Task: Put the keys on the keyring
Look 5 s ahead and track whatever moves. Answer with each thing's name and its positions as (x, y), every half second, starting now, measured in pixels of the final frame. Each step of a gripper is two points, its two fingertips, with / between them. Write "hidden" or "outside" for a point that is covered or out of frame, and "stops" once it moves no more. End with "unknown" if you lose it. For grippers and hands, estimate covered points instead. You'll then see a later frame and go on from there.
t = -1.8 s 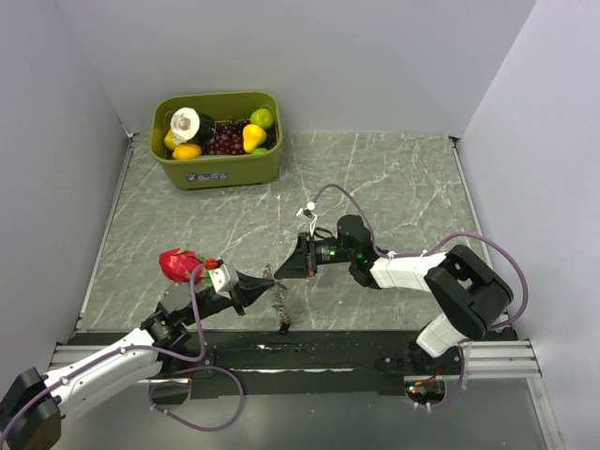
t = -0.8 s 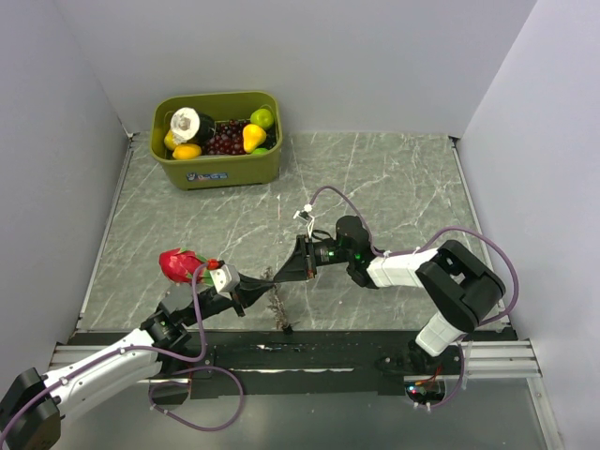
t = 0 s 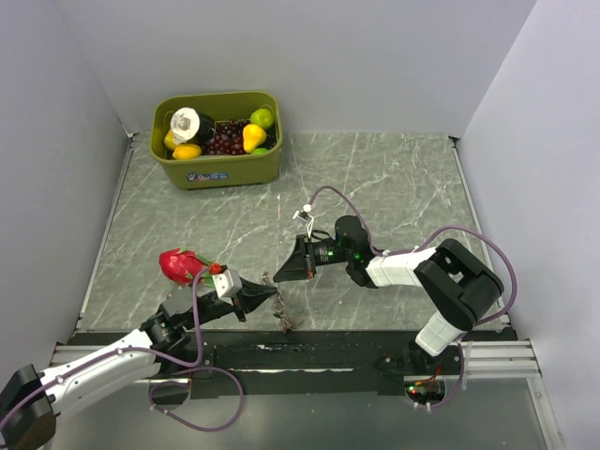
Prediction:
large metal keyring with keys: (277, 301) (280, 302) (282, 304) (281, 303) (281, 305) (280, 306) (280, 305) (280, 305) (285, 298) (301, 283) (306, 269)
key with black tag: (289, 327) (298, 328) (303, 328) (299, 329) (300, 329) (301, 329) (301, 329) (301, 328) (304, 325) (314, 312) hidden
robot's left gripper: (276, 289)/(276, 289) (279, 291)/(279, 291) (276, 289)/(276, 289) (276, 290)/(276, 290) (276, 292)/(276, 292) (277, 293)/(277, 293) (276, 291)/(276, 291) (279, 278)/(285, 290) (267, 256)/(285, 282) (277, 246)/(298, 257) (265, 238)/(287, 239)
robot's right gripper: (273, 279)/(273, 279) (275, 281)/(275, 281) (276, 285)/(276, 284) (275, 287)/(275, 285) (280, 285)/(282, 279) (286, 302)/(292, 289) (283, 301)/(284, 299) (281, 299)/(282, 298) (288, 295)/(289, 293) (298, 284)/(299, 282) (315, 264)/(317, 262)

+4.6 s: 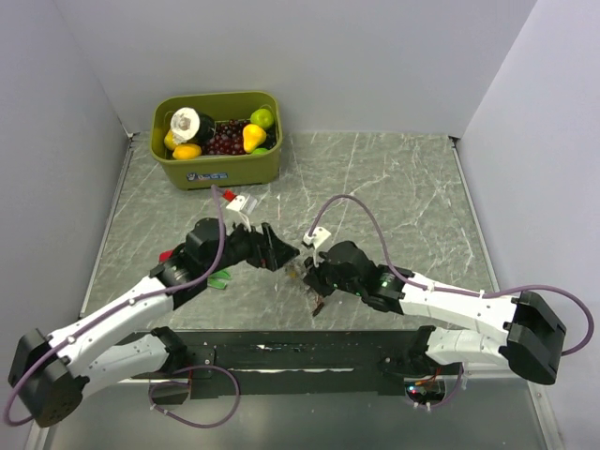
large metal keyring with keys: (306, 279) (306, 265) (312, 277) (312, 290) (312, 292) (313, 292) (313, 292) (314, 290) (314, 287) (313, 286) (308, 288)
key with black tag: (317, 308) hidden hidden (337, 320) (337, 320) (337, 320) (337, 320) (337, 320) (336, 318) (335, 316) (332, 314)
robot's left gripper: (277, 242)/(298, 250) (260, 243)/(282, 243) (245, 252)/(266, 247) (246, 252)/(266, 247) (265, 266)/(279, 265) (280, 291)/(288, 290) (285, 292)/(289, 292) (286, 294)/(286, 294) (284, 289)/(284, 289) stops
robot's right gripper: (304, 278)/(306, 276) (308, 268)/(310, 266) (296, 292)/(303, 285) (289, 319)/(308, 298) (299, 290)/(313, 280) (295, 300)/(300, 297) (296, 300)/(296, 300) (292, 297)/(292, 297) (289, 293)/(289, 293) (286, 284)/(299, 274) (282, 285)/(292, 272)

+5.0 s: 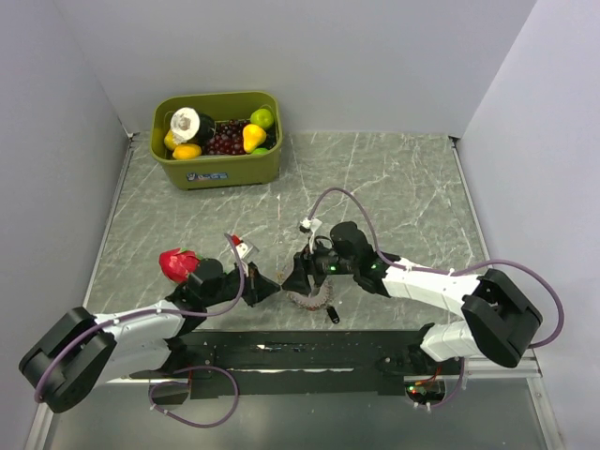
large metal keyring with keys: (308, 288) (299, 287) (299, 287) (297, 287) (297, 287) (295, 287) (288, 292) (292, 292) (283, 295) (279, 290) (283, 289)
key with black tag: (333, 314) (325, 312) (325, 312) (323, 312) (321, 312) (318, 313) (305, 318) (303, 320) (285, 327) (277, 325) (282, 323)
robot's right gripper: (282, 285)/(292, 272) (278, 291)/(283, 280) (281, 284)/(281, 284) (280, 282)/(280, 282) (280, 283)/(280, 283) (279, 284)/(281, 280) (286, 279)/(290, 262) (285, 286)/(285, 272) (283, 281)/(283, 281) (282, 283)/(282, 276) (293, 272)/(293, 259)

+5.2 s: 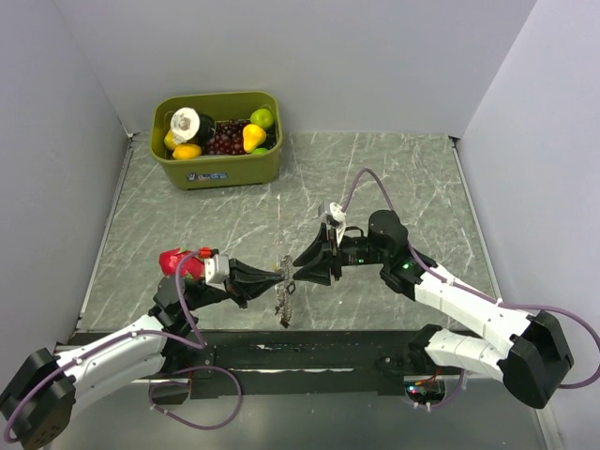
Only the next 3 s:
large metal keyring with keys: (285, 289) (283, 291) (279, 293) (286, 286) (291, 281) (323, 250) (315, 263)
key with black tag: (285, 322) (281, 320) (289, 292) (290, 285) (296, 287) (323, 255) (311, 274)
robot's left gripper: (283, 276)/(283, 276) (285, 275)/(285, 275) (285, 275)/(285, 275) (283, 272)/(283, 272) (293, 265)/(293, 265) (321, 239)/(321, 239) (293, 265)/(309, 281)
robot's right gripper: (292, 275)/(293, 264) (288, 282)/(288, 280) (284, 284)/(284, 284) (290, 293)/(295, 268) (299, 286)/(309, 256) (306, 286)/(319, 258) (306, 290)/(320, 264)

